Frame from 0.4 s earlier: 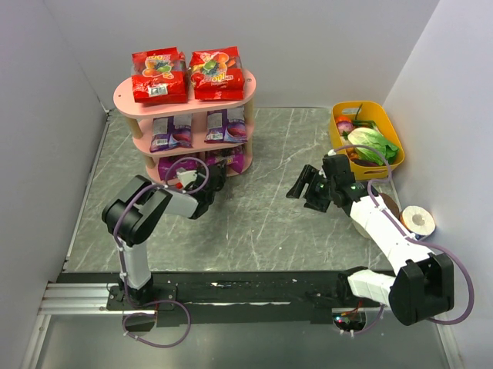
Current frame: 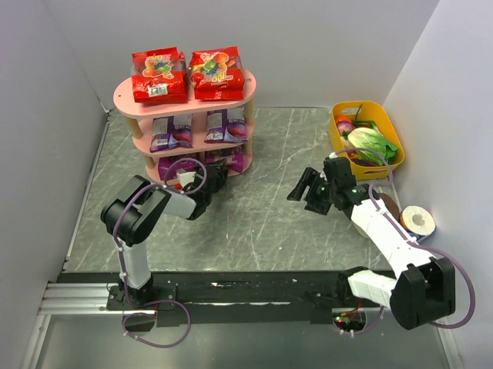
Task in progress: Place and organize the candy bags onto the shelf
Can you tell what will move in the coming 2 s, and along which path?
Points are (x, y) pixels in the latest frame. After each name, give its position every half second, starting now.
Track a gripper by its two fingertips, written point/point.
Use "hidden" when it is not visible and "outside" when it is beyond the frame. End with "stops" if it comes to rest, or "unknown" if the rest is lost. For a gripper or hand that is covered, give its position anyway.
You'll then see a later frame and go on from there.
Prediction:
robot's left gripper: (226, 170)/(225, 159) (229, 173)/(227, 156) (212, 193)/(222, 172) (162, 194)/(183, 178) (143, 192)/(167, 176)
robot's right gripper: (289, 197)/(305, 206) (289, 198)/(306, 207) (290, 198)/(311, 210) (293, 195)/(314, 207) (293, 182)/(314, 194)

